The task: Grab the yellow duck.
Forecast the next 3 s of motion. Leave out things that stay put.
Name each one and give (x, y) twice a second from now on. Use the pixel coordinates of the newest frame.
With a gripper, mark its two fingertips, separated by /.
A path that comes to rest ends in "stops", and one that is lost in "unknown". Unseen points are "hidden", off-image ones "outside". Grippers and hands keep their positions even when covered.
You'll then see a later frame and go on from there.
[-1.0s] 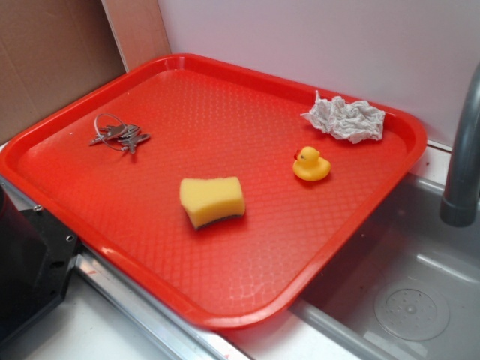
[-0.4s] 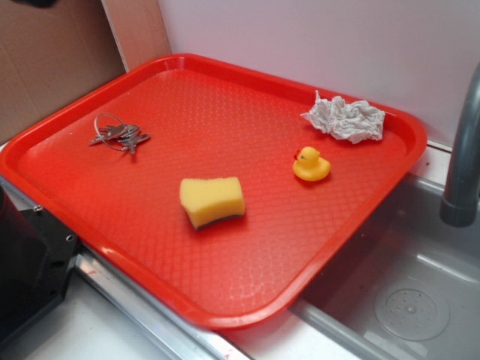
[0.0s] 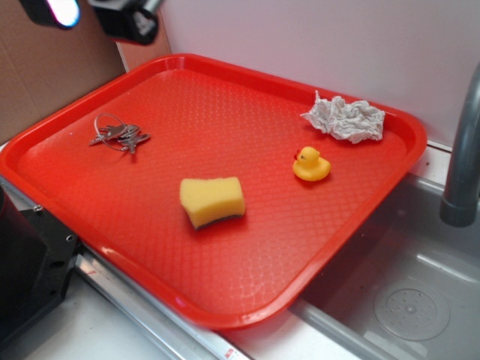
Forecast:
yellow rubber duck: (311, 165) (311, 165) (311, 165) (312, 165) (317, 166) (255, 117) (218, 88)
robot's right gripper: (76, 27)/(137, 36) (173, 78)/(237, 89) (245, 126)/(304, 146) (283, 153)/(339, 179) (299, 162)/(339, 180) (262, 146)/(297, 164) (168, 63)/(208, 76)

